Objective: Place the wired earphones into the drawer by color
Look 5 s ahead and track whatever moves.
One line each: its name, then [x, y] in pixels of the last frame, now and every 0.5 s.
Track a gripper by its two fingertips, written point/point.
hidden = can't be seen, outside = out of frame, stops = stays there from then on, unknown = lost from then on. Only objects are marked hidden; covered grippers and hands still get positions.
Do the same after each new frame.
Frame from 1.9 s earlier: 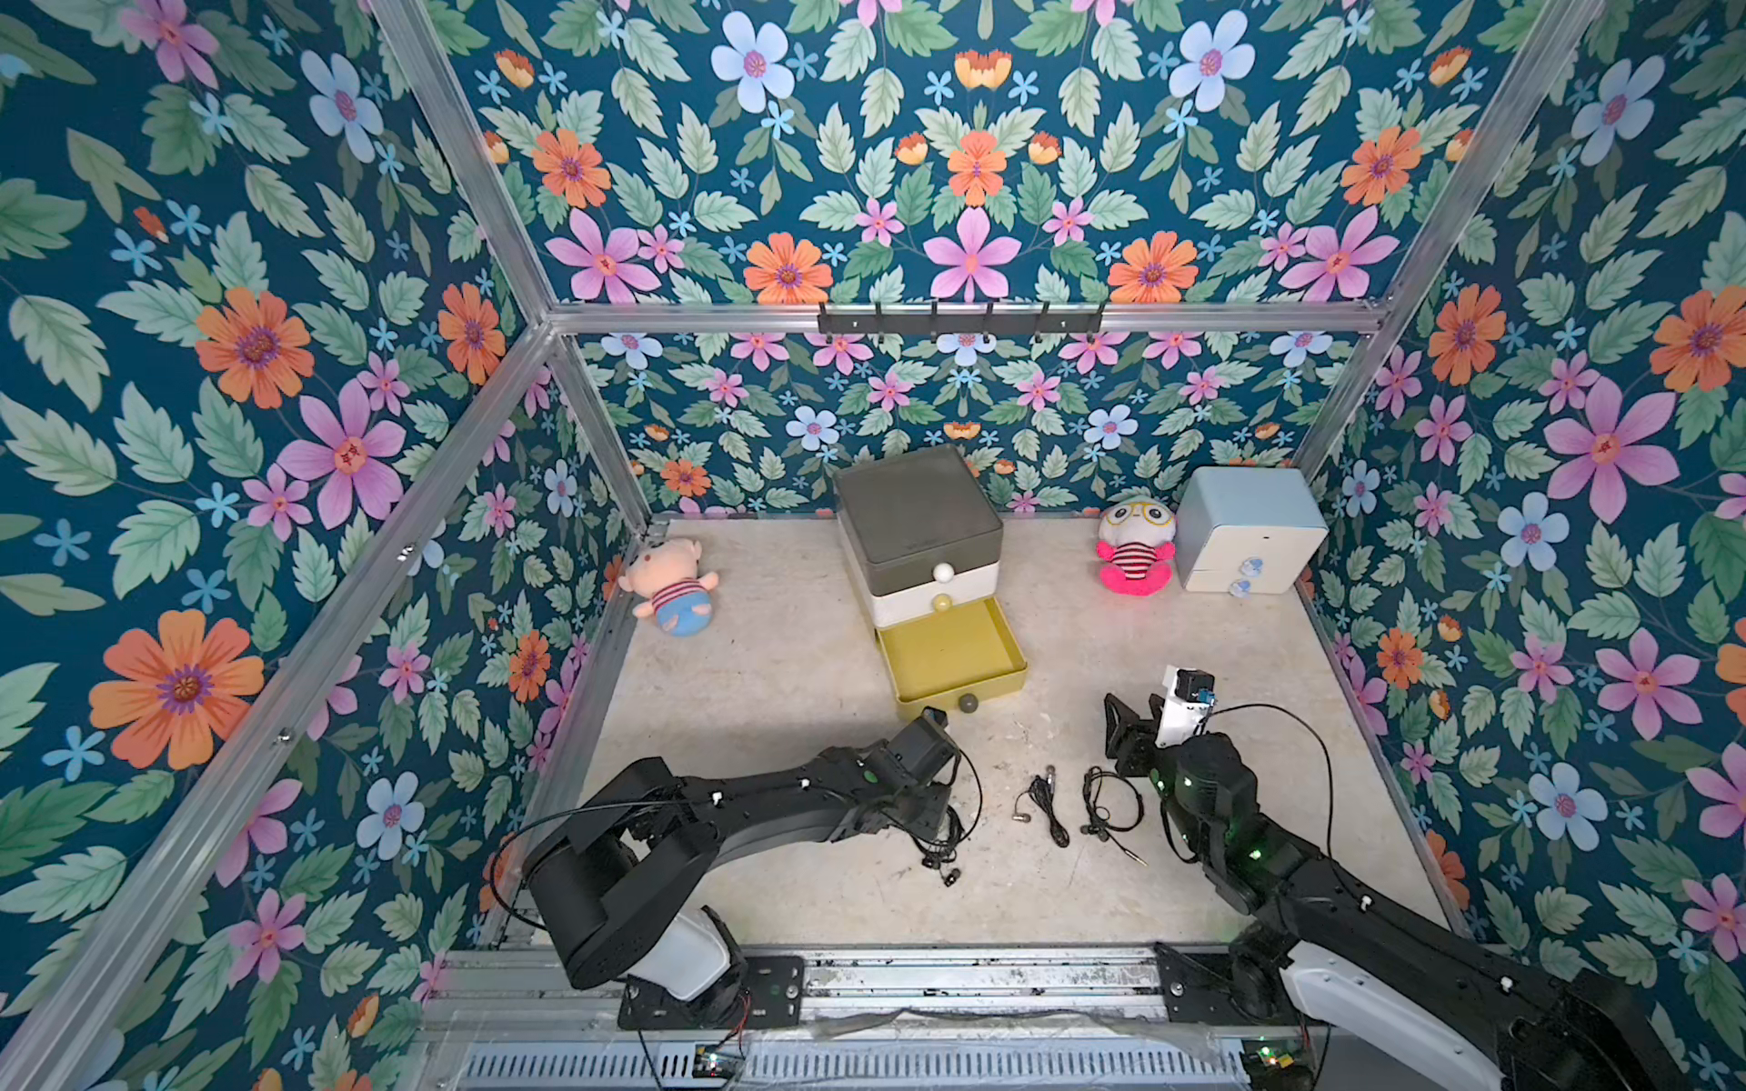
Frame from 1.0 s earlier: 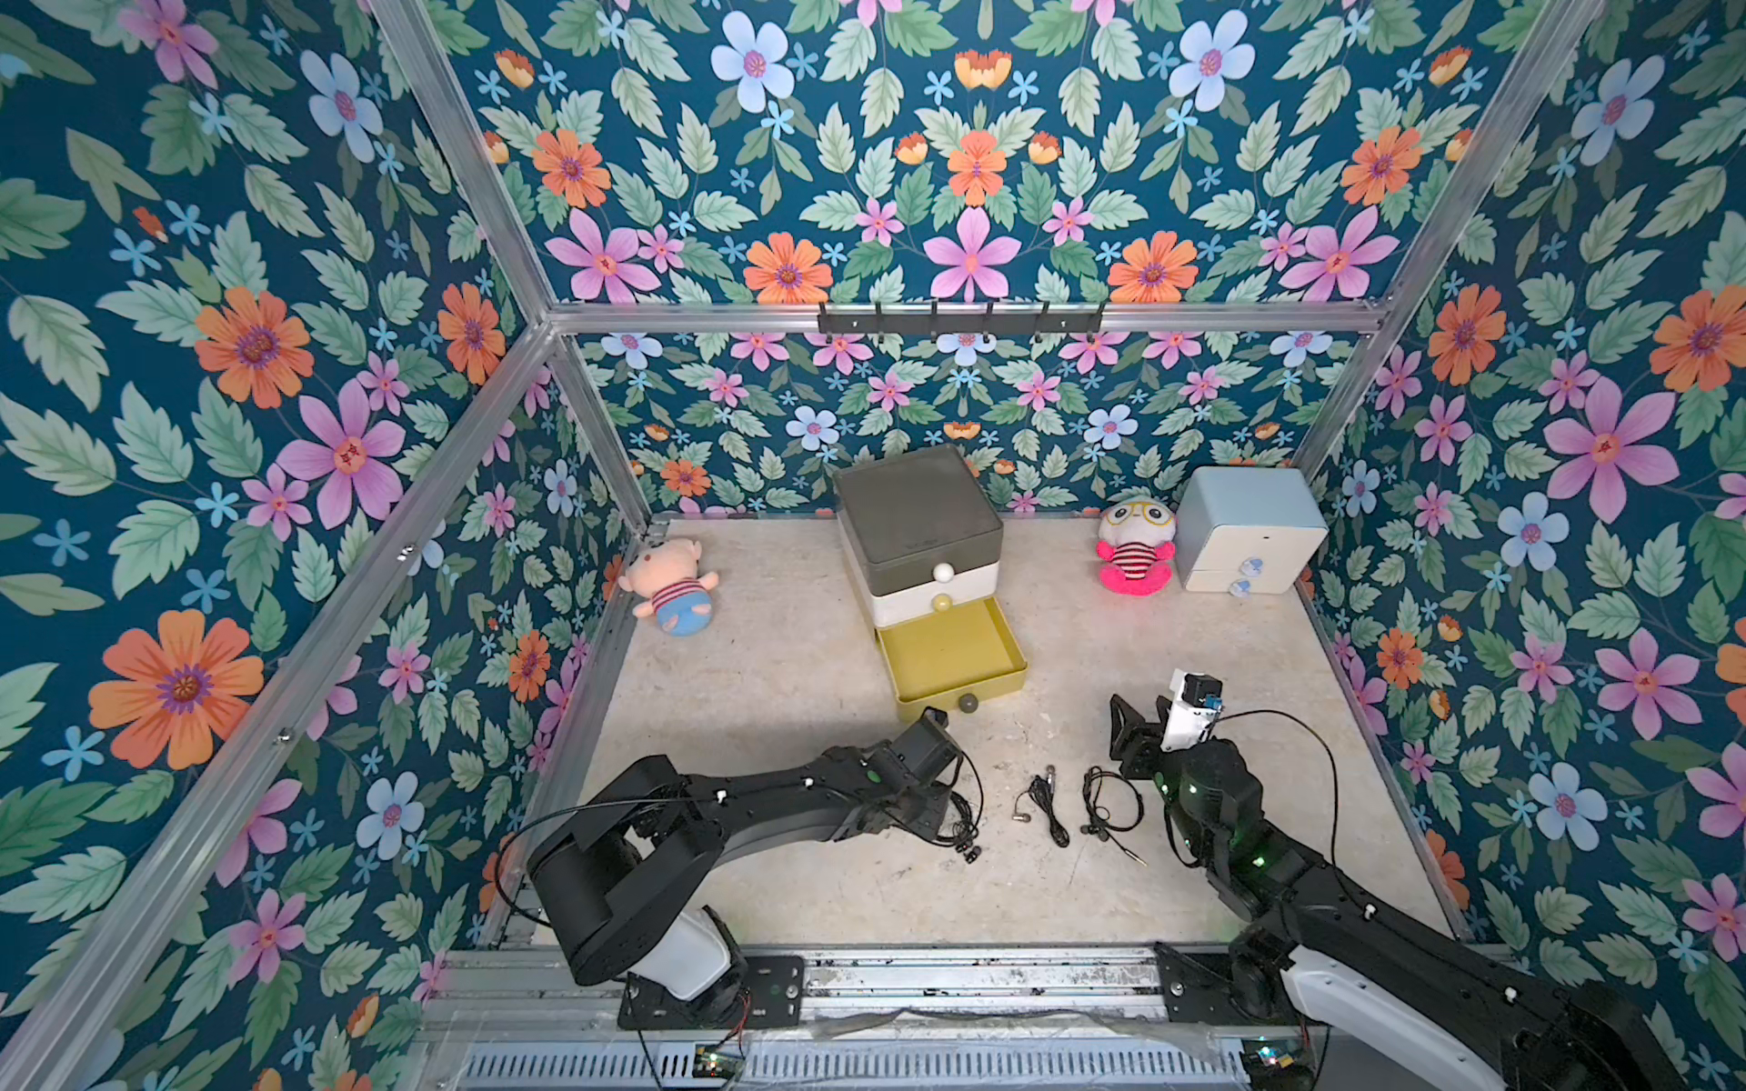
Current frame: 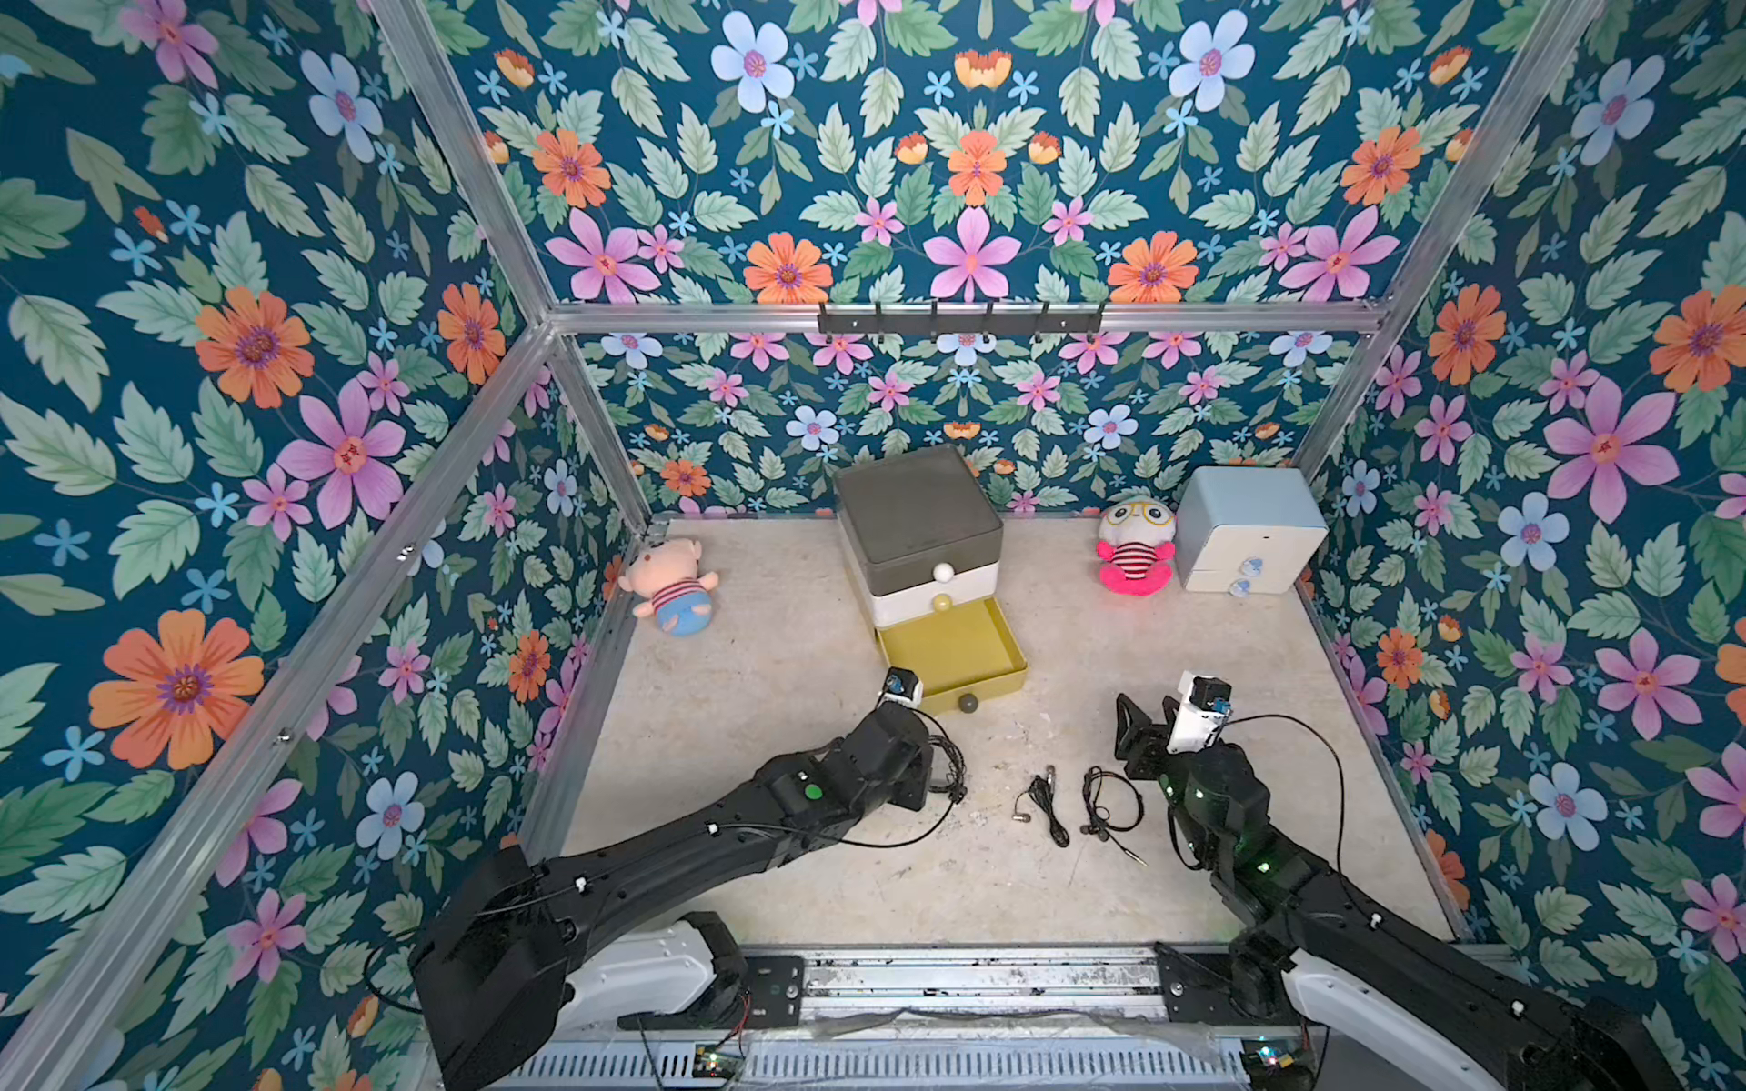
black coiled wired earphones: [944, 766] [944, 708] [937, 661] [926, 650] [927, 654] [925, 667] stops
left gripper: [922, 777]/[930, 783] [922, 718]/[930, 724] [917, 672]/[925, 678] [910, 660]/[918, 666] [912, 658]/[923, 667] [899, 645]/[932, 676] [834, 677]/[895, 687] [796, 692]/[872, 697] stops
right gripper: [1118, 693]/[1168, 696] [1120, 693]/[1169, 696] [1121, 694]/[1170, 696] [1122, 696]/[1171, 698] [1124, 696]/[1173, 698] [1121, 696]/[1171, 698] [1111, 703]/[1158, 706] [1085, 739]/[1108, 742] [1066, 778]/[1087, 767] [1052, 809]/[1072, 786] [1050, 819]/[1063, 794]

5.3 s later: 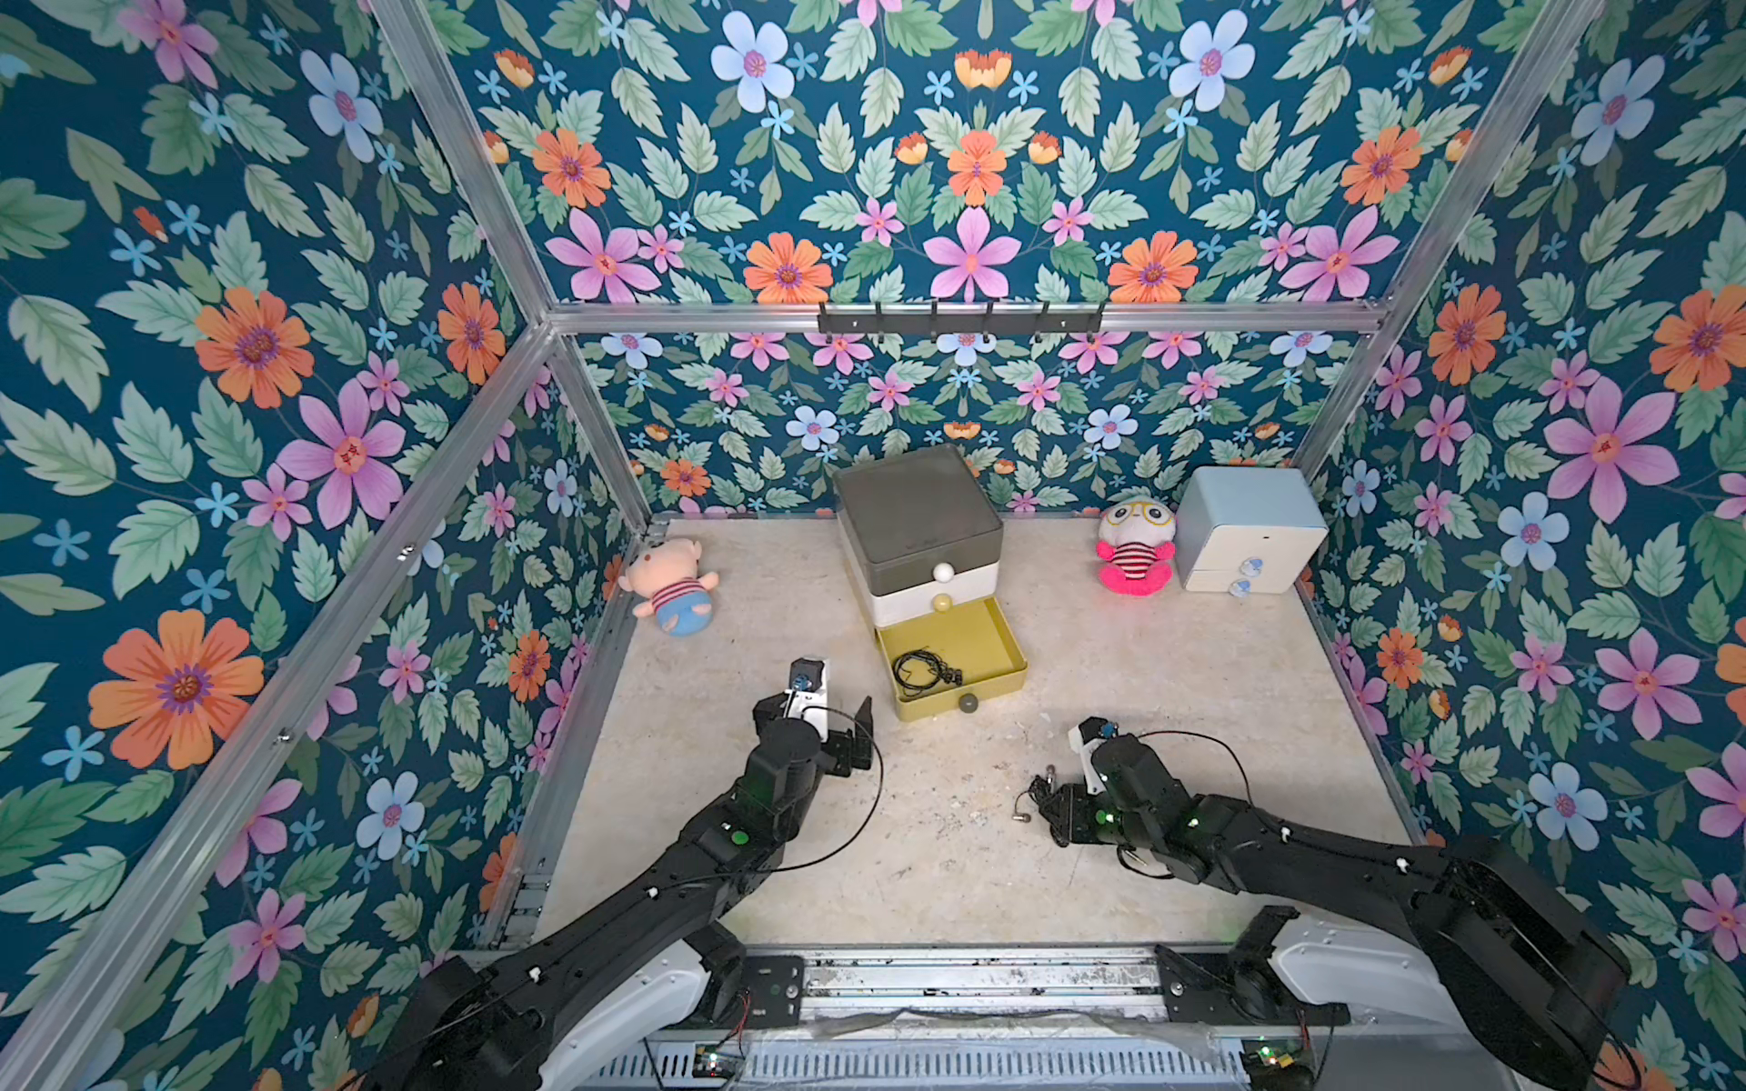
black bundled wired earphones: [1042, 802] [1039, 800] [1044, 783] [1044, 748] [1016, 699] [974, 657] [948, 654] [928, 655] stops
left gripper: [791, 690]/[870, 696] [791, 690]/[870, 696] [791, 690]/[870, 696] [790, 690]/[870, 696] [788, 690]/[869, 696] [785, 690]/[867, 696] [784, 690]/[866, 696] [784, 690]/[866, 696] [795, 692]/[877, 705] [814, 696]/[897, 718] [816, 696]/[900, 720]
right gripper: [1050, 821]/[1058, 799] [1049, 814]/[1052, 806] [1051, 799]/[1055, 791] [1050, 766]/[1056, 758] [1024, 716]/[1029, 707] [982, 673]/[987, 664] [954, 667]/[960, 659] [934, 666]/[942, 649] [948, 676]/[964, 645] [1015, 705]/[1033, 682] [1075, 764]/[1092, 737]

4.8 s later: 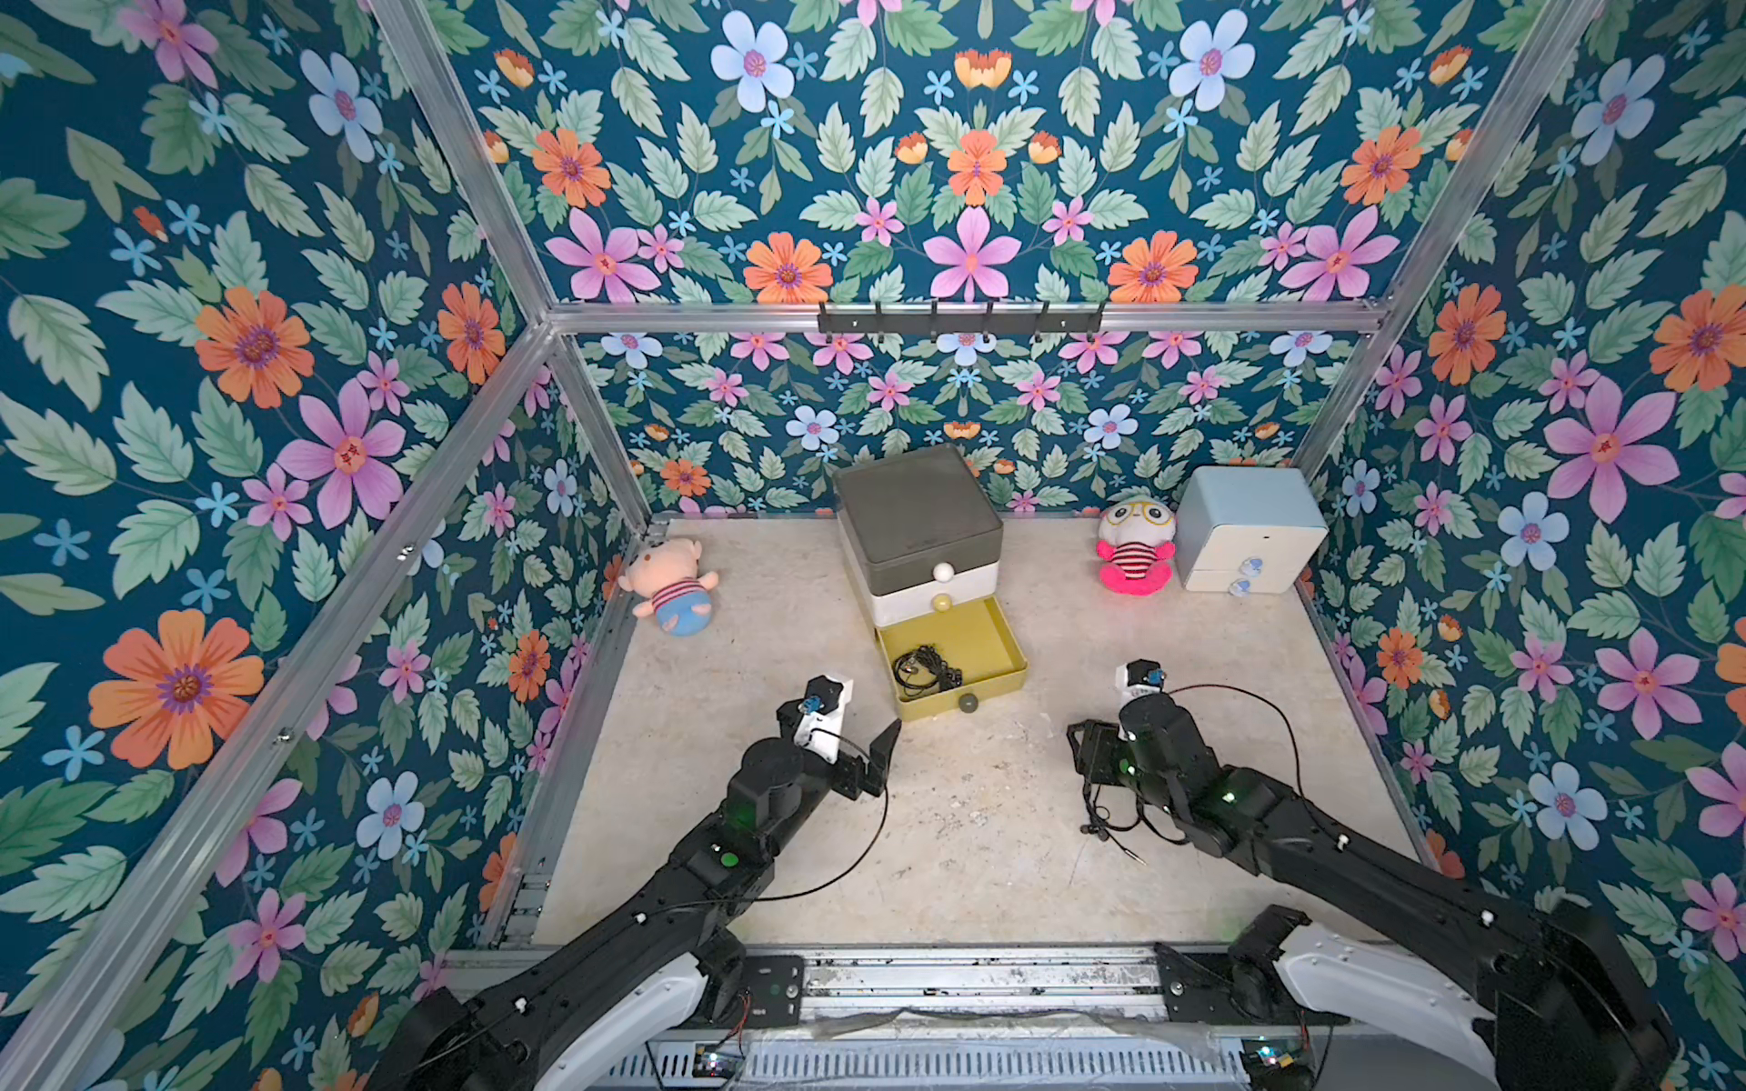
black looped wired earphones: [1110, 807] [1110, 807] [1110, 807] [1108, 807] [1104, 807] [1102, 805] [1098, 780] [1089, 738] [1068, 691] [1029, 647] [992, 634]
right gripper: [1069, 747]/[1086, 723] [1082, 788]/[1101, 757] [1084, 809]/[1099, 774] [1085, 815]/[1095, 785] [1090, 812]/[1094, 796] [1091, 806]/[1096, 797] [1087, 778]/[1093, 770] [1078, 739]/[1083, 731] [1060, 698]/[1065, 690] [1023, 657]/[1029, 649] [986, 643]/[992, 634]

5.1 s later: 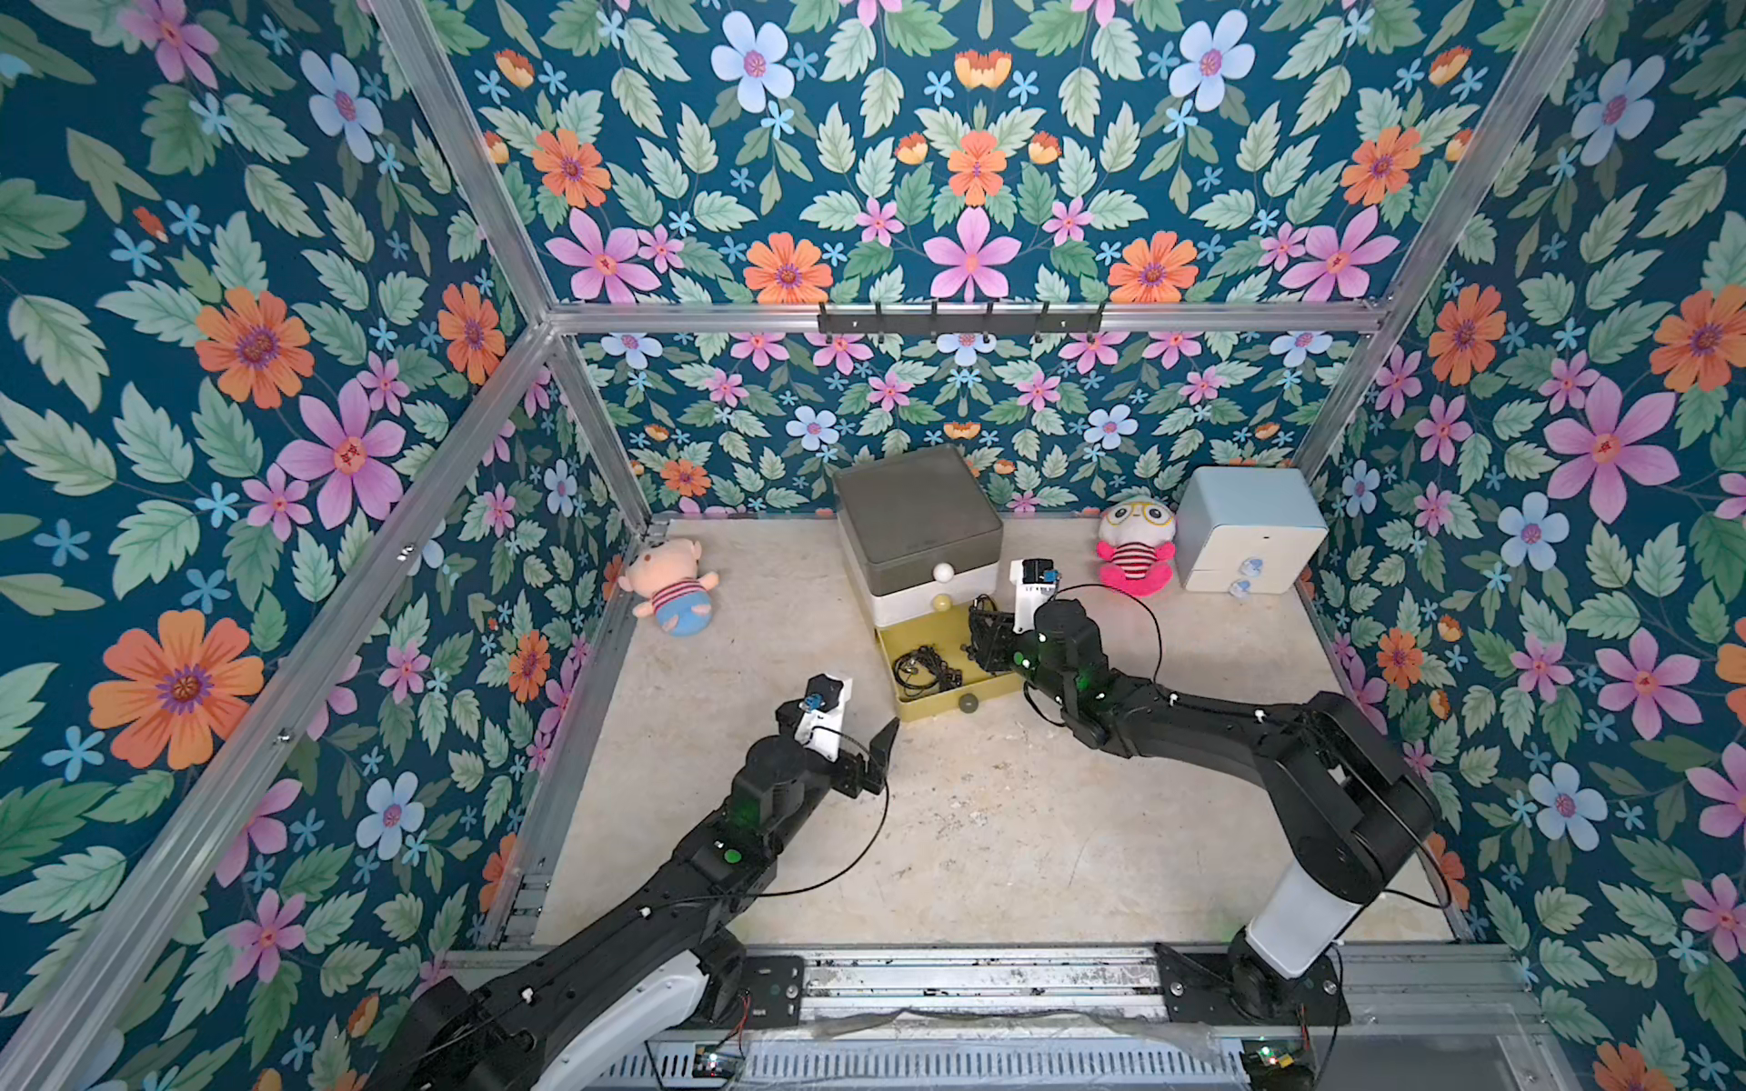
black looped wired earphones: [985, 633] [977, 643] [965, 655] [960, 660] [960, 660] [960, 660] [960, 660] [960, 660] [960, 658] [956, 642] [949, 629]
left gripper: [816, 696]/[898, 717] [813, 695]/[895, 715] [797, 690]/[882, 706] [775, 693]/[862, 696] stops
right gripper: [979, 641]/[985, 633] [974, 652]/[981, 640] [973, 668]/[987, 639] [968, 694]/[983, 682] [963, 703]/[973, 695] [960, 706]/[966, 701] [958, 704]/[963, 698] [955, 701]/[960, 696] [958, 696]/[963, 691] [957, 680]/[962, 674] [951, 664]/[957, 659]

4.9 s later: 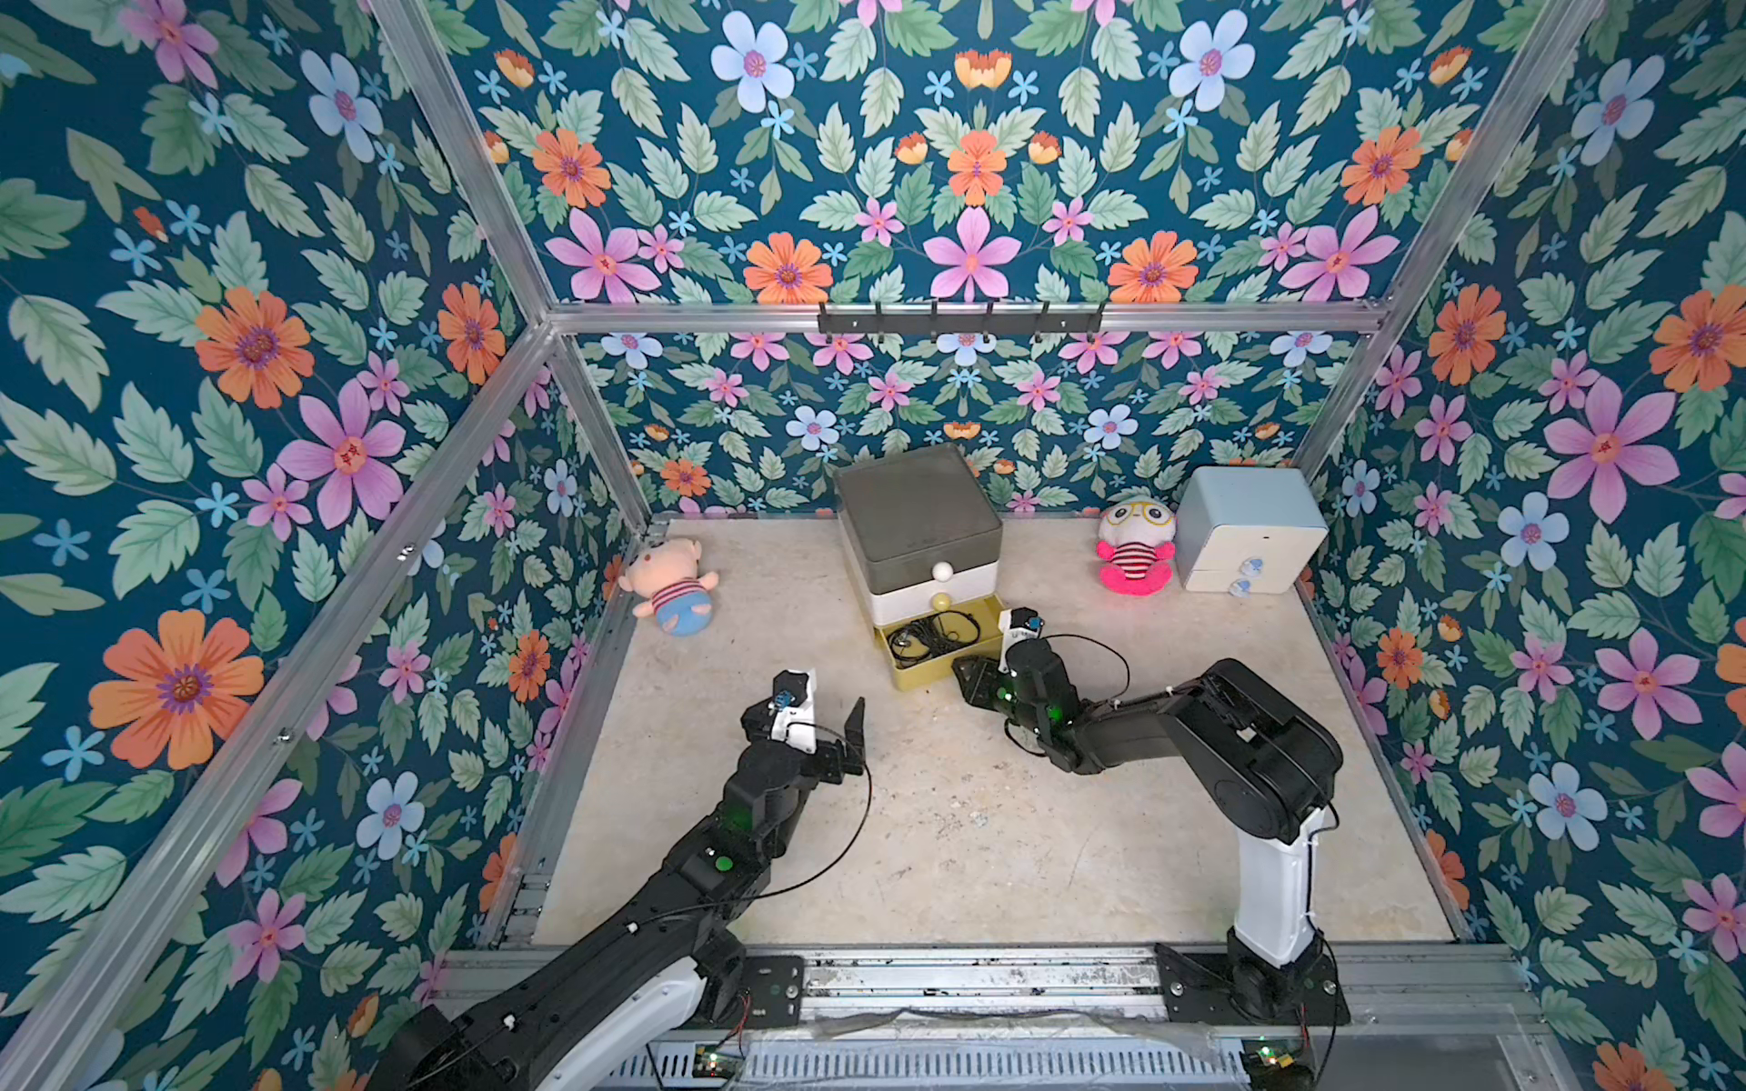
left gripper: [777, 693]/[865, 696] [777, 693]/[865, 696] [777, 693]/[864, 696] [775, 693]/[862, 696] [775, 693]/[862, 696] [773, 693]/[861, 696] [764, 693]/[855, 696] [753, 692]/[844, 693] [739, 674]/[824, 682] [692, 662]/[776, 661] [675, 658]/[760, 655]
right gripper: [952, 666]/[958, 660] [946, 657]/[952, 651] [940, 647]/[946, 642] [935, 636]/[941, 631] [933, 629]/[938, 624] [940, 628]/[946, 623] [987, 636]/[995, 630] [1073, 647]/[1082, 639] [1135, 649]/[1146, 641] [1167, 667]/[1175, 661] [1174, 674]/[1182, 669]

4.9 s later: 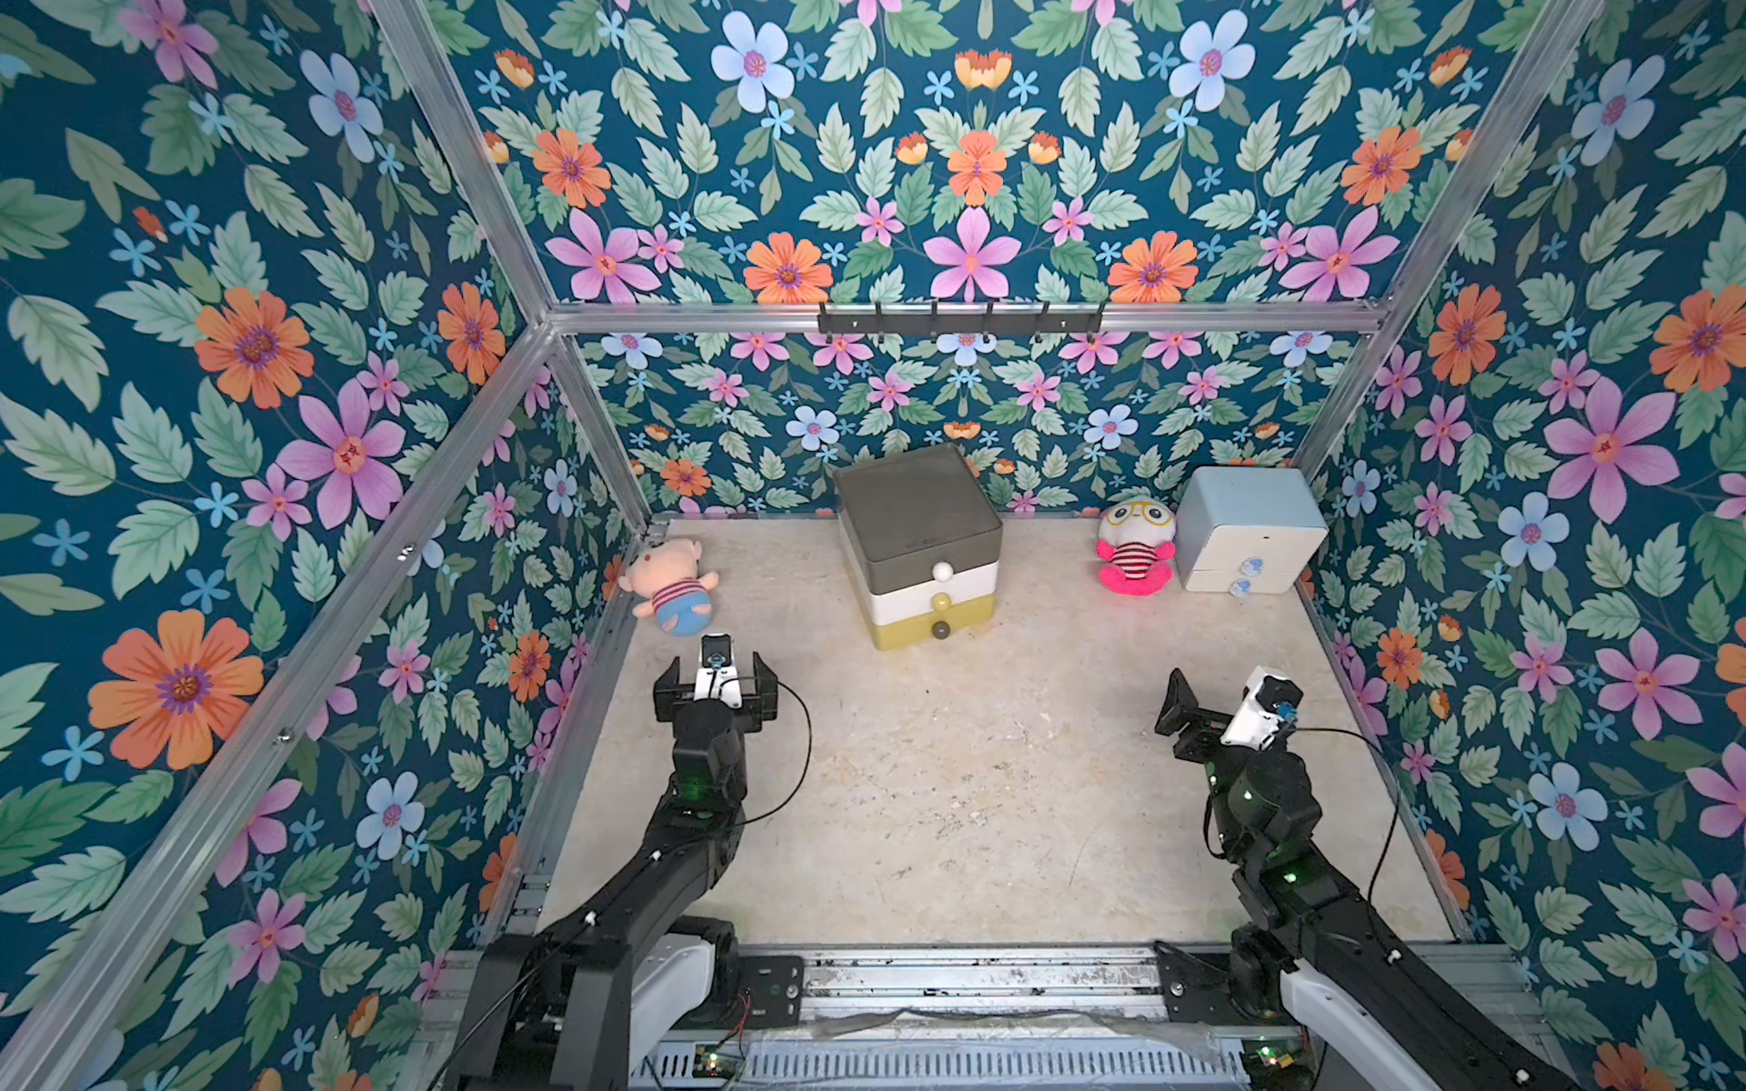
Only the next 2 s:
right gripper: [1173, 674]/[1181, 668] [1176, 674]/[1184, 671] [1196, 667]/[1232, 676] [1198, 659]/[1259, 665] [1202, 651]/[1272, 656]

